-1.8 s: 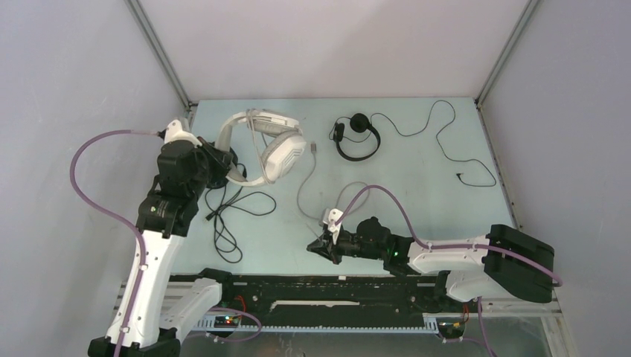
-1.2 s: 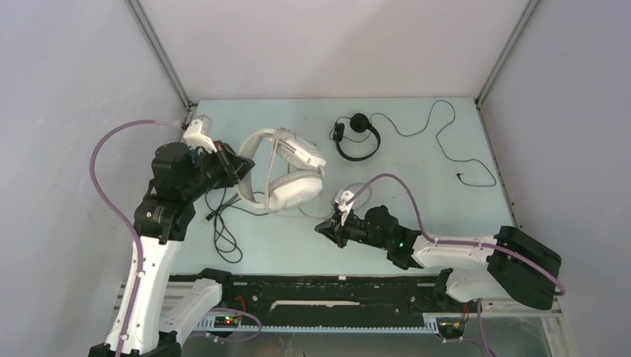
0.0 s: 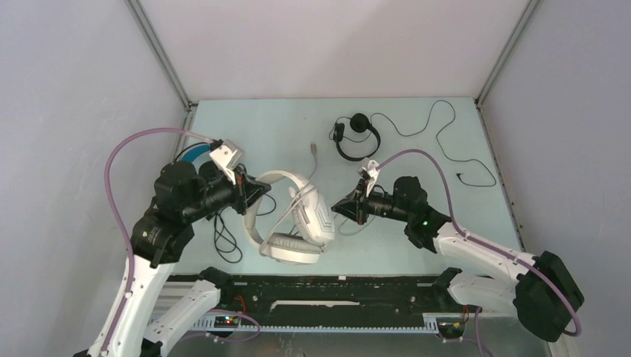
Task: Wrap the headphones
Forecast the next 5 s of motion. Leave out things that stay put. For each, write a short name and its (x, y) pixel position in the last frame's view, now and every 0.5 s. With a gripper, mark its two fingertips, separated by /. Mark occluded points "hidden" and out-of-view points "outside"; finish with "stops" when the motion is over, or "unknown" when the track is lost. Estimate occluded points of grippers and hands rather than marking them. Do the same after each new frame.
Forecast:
white headphones with grey cable: (291, 218) (285, 229) (286, 230) (288, 227) (288, 220) (286, 213) (289, 200) (292, 184) (292, 172) (287, 163) (282, 155)
robot's left gripper: (270, 185)/(270, 185) (271, 190)/(271, 190) (275, 188)/(275, 188) (278, 184)/(278, 184) (273, 178)/(273, 178) (266, 176)/(266, 177) (262, 173)/(262, 173) (258, 166)/(258, 167) (255, 167)/(255, 167) (249, 162)/(249, 162) (240, 155)/(240, 155)
robot's right gripper: (331, 206)/(331, 206) (333, 220)/(333, 220) (329, 223)/(329, 223) (327, 214)/(327, 214) (326, 212)/(326, 212) (313, 207)/(313, 207) (298, 204)/(298, 203) (292, 203)/(293, 202) (289, 212)/(290, 211) (288, 220)/(289, 218) (277, 234)/(281, 227)

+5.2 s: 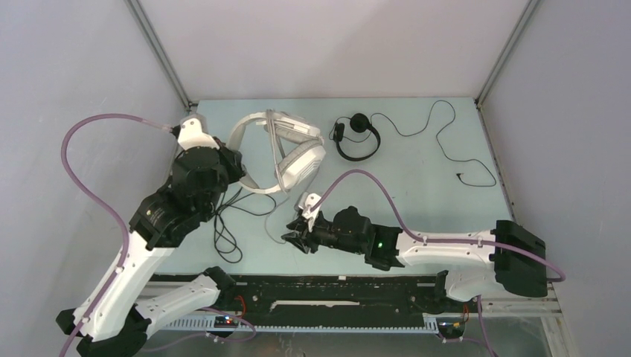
white headphones with grey cable: (280, 152) (281, 149) (283, 150) (282, 147) (290, 160) (297, 194) (288, 228) (285, 230) (284, 228) (291, 219) (295, 208)
robot's left gripper: (237, 153)/(238, 153) (238, 150)/(238, 150) (241, 151)/(241, 151) (244, 149)/(244, 149) (253, 154)/(253, 154) (267, 171)/(267, 171) (268, 191)/(268, 192) (262, 187)/(262, 187) (266, 187)/(266, 187) (269, 183)/(269, 183) (267, 181)/(267, 181)
robot's right gripper: (281, 236)/(286, 227) (276, 246)/(280, 230) (273, 241)/(277, 227) (275, 245)/(277, 237) (295, 224)/(295, 224) (314, 203)/(314, 203) (323, 202)/(323, 202) (334, 211)/(334, 211) (330, 210)/(330, 210) (325, 209)/(325, 209) (312, 204)/(312, 204)

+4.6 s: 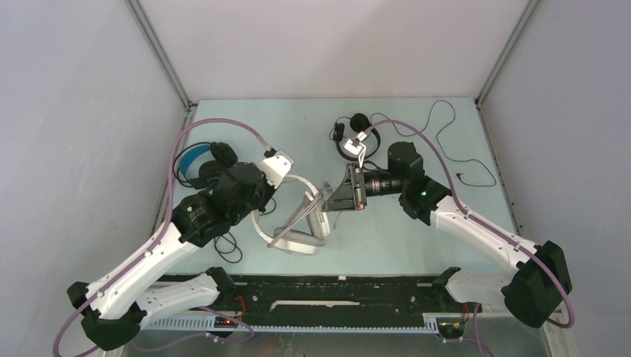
white headphones with grey cable: (294, 216) (295, 205) (296, 194) (297, 183) (296, 177) (295, 174) (295, 167) (295, 163) (297, 161) stops
robot's left gripper: (269, 183)/(269, 183) (265, 179)/(265, 179) (261, 175)/(261, 175) (259, 175)/(259, 175) (256, 172)/(257, 172) (256, 171)/(256, 171) (256, 166)/(256, 166) (257, 163)/(257, 163) (259, 162)/(260, 162) (262, 161)/(262, 161) (265, 159)/(265, 159)
robot's right gripper: (322, 208)/(322, 208) (310, 201)/(310, 200) (297, 197)/(298, 196) (288, 207)/(289, 207) (286, 218)/(287, 217) (293, 230)/(293, 228) (295, 231)/(296, 228) (298, 238)/(301, 232) (301, 247)/(303, 240) (300, 255)/(305, 243) (301, 242)/(304, 239)

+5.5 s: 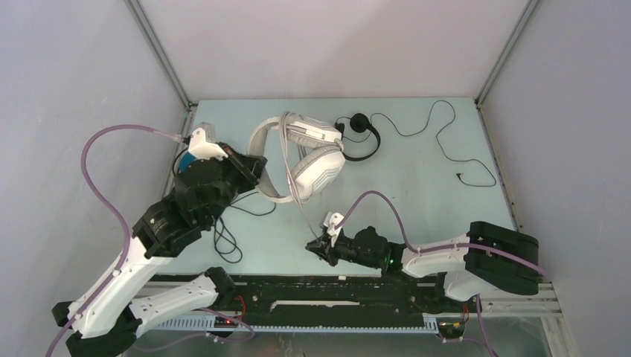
white headphones with grey cable: (299, 157) (314, 183) (319, 222) (294, 248) (290, 243) (296, 226) (302, 209) (307, 195) (310, 189) (311, 186) (309, 184)
robot's left gripper: (263, 158)/(263, 158) (278, 168)/(279, 168) (298, 193)/(298, 193) (285, 205)/(285, 205) (283, 196)/(283, 196) (278, 178)/(278, 178) (271, 168)/(271, 168) stops
robot's right gripper: (306, 245)/(306, 245) (310, 234)/(310, 234) (327, 222)/(327, 222) (333, 240)/(333, 240) (333, 243)/(333, 243) (324, 224)/(324, 224) (318, 196)/(318, 196) (320, 181)/(321, 181) (324, 178)/(325, 178) (321, 179)/(322, 179) (312, 178)/(313, 178)

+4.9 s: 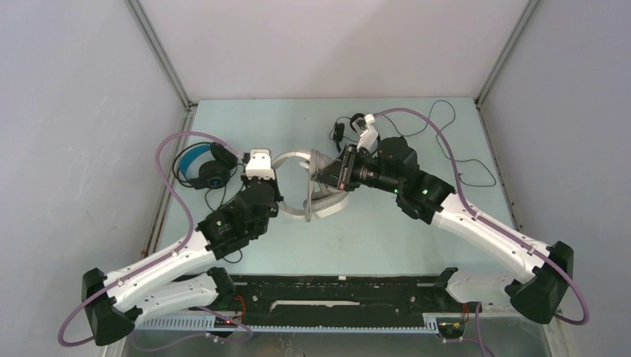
white headphones with grey cable: (311, 184) (300, 179) (302, 176) (304, 177) (304, 177) (304, 180) (303, 183) (301, 185) (302, 185) (303, 187) (305, 197)
robot's left gripper: (271, 171)/(271, 171) (264, 176)/(264, 176) (265, 172)/(266, 172) (266, 172)/(266, 172) (267, 172)/(267, 172) (268, 175)/(268, 174) (268, 180)/(268, 180) (268, 180)/(268, 180) (267, 180)/(267, 180) (268, 180)/(268, 180) (269, 189)/(269, 189)
robot's right gripper: (312, 178)/(313, 178) (311, 189)/(315, 188) (319, 176)/(324, 173) (304, 161)/(312, 156) (305, 161)/(312, 157) (306, 164)/(308, 164) (307, 181)/(308, 180) (311, 184)/(313, 183) (313, 171)/(321, 167) (298, 164)/(306, 160) (306, 180)/(311, 178)

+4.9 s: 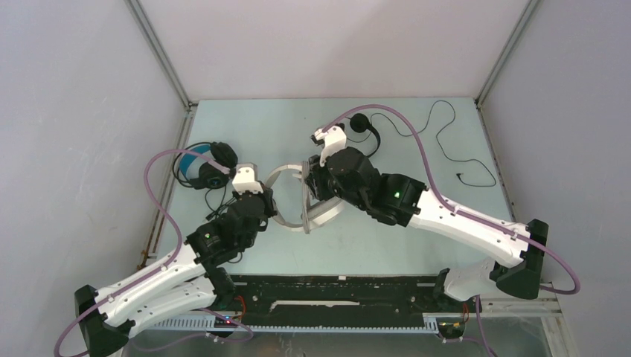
white headphones with grey cable: (305, 197) (305, 198) (308, 198) (331, 201) (371, 199) (397, 203) (408, 208) (408, 212) (412, 213) (415, 214) (409, 211)
robot's left gripper: (269, 189)/(269, 189) (269, 189)/(269, 189) (273, 190)/(273, 190) (296, 190)/(296, 190) (340, 186)/(340, 186) (375, 186)/(375, 186) (380, 196)/(381, 197) (379, 200)/(379, 200) (386, 198)/(386, 198) (389, 199)/(393, 201) (387, 185)/(404, 189)
robot's right gripper: (306, 180)/(311, 177) (307, 182)/(314, 178) (315, 175)/(325, 170) (344, 181)/(357, 175) (389, 192)/(402, 190) (427, 191)/(443, 194) (430, 195)/(448, 201) (425, 194)/(438, 200) (425, 198)/(434, 202) (430, 203)/(433, 205) (431, 204)/(435, 205)

